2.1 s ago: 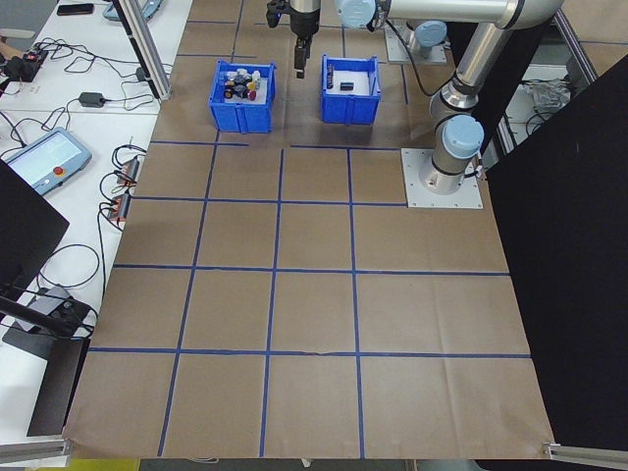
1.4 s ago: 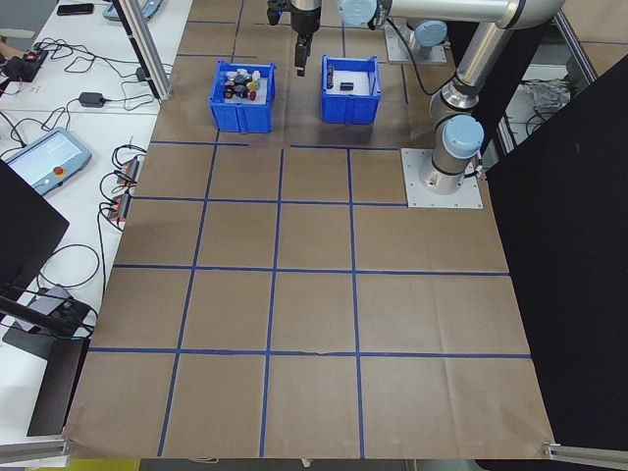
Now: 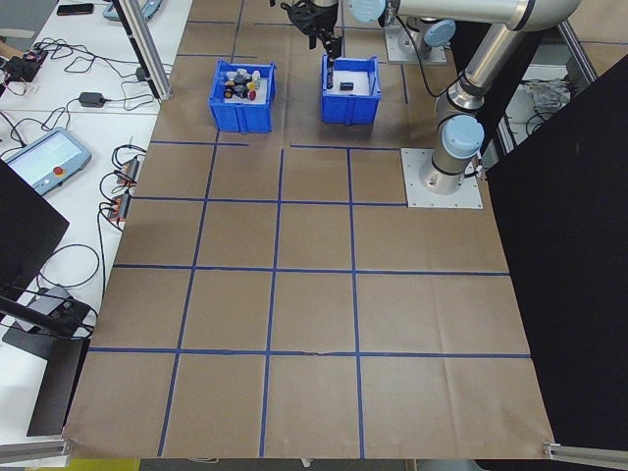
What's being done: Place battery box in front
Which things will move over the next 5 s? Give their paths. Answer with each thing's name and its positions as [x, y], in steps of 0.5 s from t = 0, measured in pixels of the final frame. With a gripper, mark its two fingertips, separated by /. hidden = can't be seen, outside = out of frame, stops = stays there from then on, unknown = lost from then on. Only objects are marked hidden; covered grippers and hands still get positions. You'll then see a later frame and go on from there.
blue bin with colored buttons: [242, 96] [242, 96] [242, 96] [242, 96] [242, 96] [242, 96] [238, 93] [232, 80] [223, 47] [237, 19] hidden
blue bin with batteries: [350, 89] [350, 89] [350, 89] [350, 89] [350, 89] [350, 89] [352, 90] [349, 92] [336, 99] [318, 102] [293, 94]
robot's left gripper: [339, 63]/[320, 49] [379, 68]/[354, 62] [392, 73]/[366, 72] [392, 73]/[368, 74] [388, 80]/[365, 80] [388, 84]/[366, 85] [377, 87]/[377, 87] [376, 84]/[376, 84] [364, 95]/[364, 95] [348, 101]/[348, 101] [325, 88]/[325, 88]
robot's right gripper: [273, 17]/[252, 8] [277, 51]/[253, 46] [280, 70]/[255, 69] [279, 88]/[254, 86] [281, 97]/[259, 95] [271, 96]/[263, 95] [266, 93]/[266, 93] [258, 75]/[258, 75] [251, 42]/[251, 42] [264, 10]/[264, 10] outside

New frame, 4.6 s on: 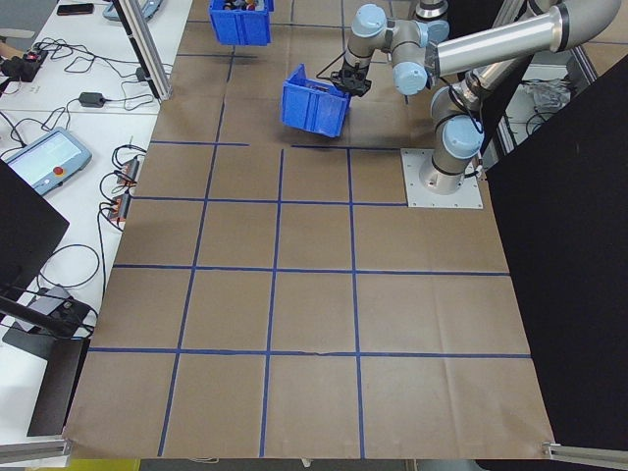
blue bin with colored buttons: [240, 14] hidden hidden hidden [298, 3] [300, 9] [307, 11] [316, 11] [325, 12] [322, 37] [326, 49]
blue bin with batteries: [315, 103] [288, 92] [261, 80] [244, 71] [240, 69] [239, 74] [239, 79] [241, 85] [242, 90] stops
robot's left gripper: [344, 99]/[344, 99] [318, 85]/[318, 85] [285, 73]/[285, 73] [273, 58]/[273, 58] [270, 60]/[270, 60] [269, 62]/[263, 62] [273, 67]/[254, 67] [272, 67]/[253, 66] [280, 78]/[259, 70] [289, 97]/[272, 80] [287, 98]/[279, 79]
robot's right gripper: [268, 6]/[268, 6] outside [307, 1]/[307, 1] [312, 4]/[312, 4] [313, 2]/[313, 2] [320, 3]/[320, 3] [327, 5]/[327, 5] [339, 13]/[339, 13] [348, 23]/[348, 23] [348, 30]/[348, 30] [352, 42]/[352, 42]

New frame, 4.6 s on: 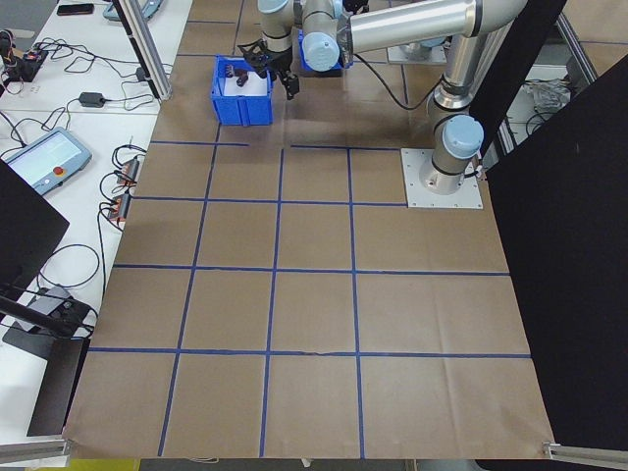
blue bin with colored buttons: [322, 42] [327, 50] [329, 60] [326, 70] [328, 73] [329, 77] stops
robot's left gripper: [290, 98]/[274, 81] [285, 96]/[280, 77] [282, 89]/[284, 70] [292, 70]/[296, 52] [311, 73]/[315, 55] [313, 86]/[316, 67] stops
robot's right gripper: [348, 33]/[348, 33] [353, 43]/[353, 43] [351, 54]/[351, 54] [350, 67]/[350, 67] [363, 69]/[341, 67] [361, 62]/[339, 59] [352, 31]/[330, 24] outside outside outside outside

